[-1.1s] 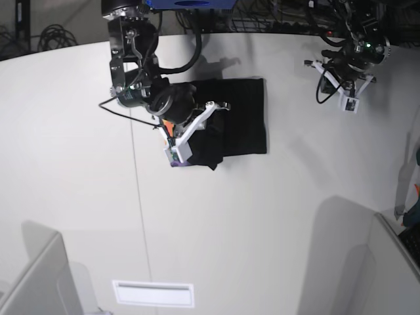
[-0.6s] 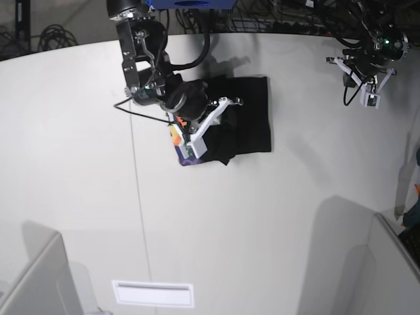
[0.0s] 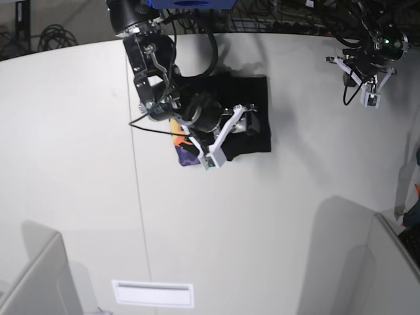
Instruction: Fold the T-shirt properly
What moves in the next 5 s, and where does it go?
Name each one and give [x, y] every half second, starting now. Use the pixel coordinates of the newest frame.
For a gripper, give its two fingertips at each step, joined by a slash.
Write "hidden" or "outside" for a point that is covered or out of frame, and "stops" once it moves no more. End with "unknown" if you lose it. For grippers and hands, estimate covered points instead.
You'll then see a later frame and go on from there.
black T-shirt with sun print: [222, 118] [227, 117] [228, 116] [228, 116] [228, 116] [228, 116] [229, 116] [230, 114] [218, 92] [200, 91] [198, 99]
robot's left gripper: [345, 84]/[345, 84] [350, 84]/[349, 84] [360, 84]/[360, 84] [328, 110]/[312, 106] [292, 116]/[265, 111] [287, 124]/[262, 120] [259, 131]/[240, 131] [260, 132]/[256, 131] [221, 128]/[219, 123] [191, 128]/[190, 122] [190, 138]/[189, 133]
robot's right gripper: [254, 136]/[233, 139] [300, 123]/[279, 133] [233, 124]/[233, 124] [200, 142]/[200, 142] [179, 135]/[179, 135] [179, 135]/[179, 135] [178, 135]/[178, 135] [159, 137]/[159, 137] [120, 135]/[120, 134] [105, 126]/[105, 126] [109, 119]/[109, 118]

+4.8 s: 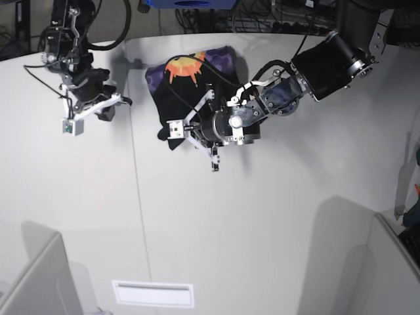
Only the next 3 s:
black T-shirt with sun print: [198, 96] [196, 104] [197, 110] [199, 116] [199, 120] stops
robot's left gripper: [193, 134]/[193, 129] [187, 138]/[187, 133] [183, 142]/[183, 136] [181, 160]/[181, 135] [212, 202]/[210, 199] [301, 87]/[301, 86] outside
robot's right gripper: [107, 123]/[106, 123] [137, 99]/[137, 99] [158, 87]/[157, 87] [157, 88]/[157, 88] [131, 92]/[131, 92] [93, 33]/[93, 33] outside

